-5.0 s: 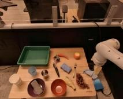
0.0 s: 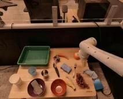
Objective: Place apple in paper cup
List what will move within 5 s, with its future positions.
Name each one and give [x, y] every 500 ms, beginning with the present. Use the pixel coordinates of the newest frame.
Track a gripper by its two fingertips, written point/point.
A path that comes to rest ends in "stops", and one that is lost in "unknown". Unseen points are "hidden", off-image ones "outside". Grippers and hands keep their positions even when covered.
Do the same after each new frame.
robot's right gripper: [83, 65]/[76, 55] [82, 65]/[75, 55] [82, 64]/[74, 54] [81, 63]/[74, 54] [81, 63]/[74, 54] [81, 62]/[73, 54] [81, 62]/[73, 54] [81, 62]/[73, 54] [81, 63]/[72, 55] [80, 63]/[72, 56] [80, 64]/[72, 57]

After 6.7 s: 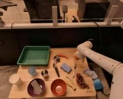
red-yellow apple: [77, 57] [77, 57] [77, 57] [76, 57] [76, 58] [76, 58] [76, 58] [76, 58] stops
robot's right gripper: [81, 62]/[73, 54] [80, 60]/[72, 52] [77, 59]/[71, 53] [75, 57]/[73, 55] [75, 58]/[72, 56] [76, 58]/[72, 56] [76, 59]/[72, 56] [77, 62]/[70, 55] [76, 62]/[70, 57] [76, 63]/[70, 57] [75, 62]/[71, 59]

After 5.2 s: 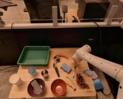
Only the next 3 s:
red-yellow apple: [76, 60] [76, 59] [72, 58] [61, 58] [49, 59] [37, 64] [29, 68]
robot's right gripper: [76, 62]/[71, 59] [75, 61]/[72, 59] [71, 59]/[71, 59] [61, 59]/[60, 58] [49, 60]/[48, 60] [36, 65]/[35, 65] [26, 71]/[25, 72]

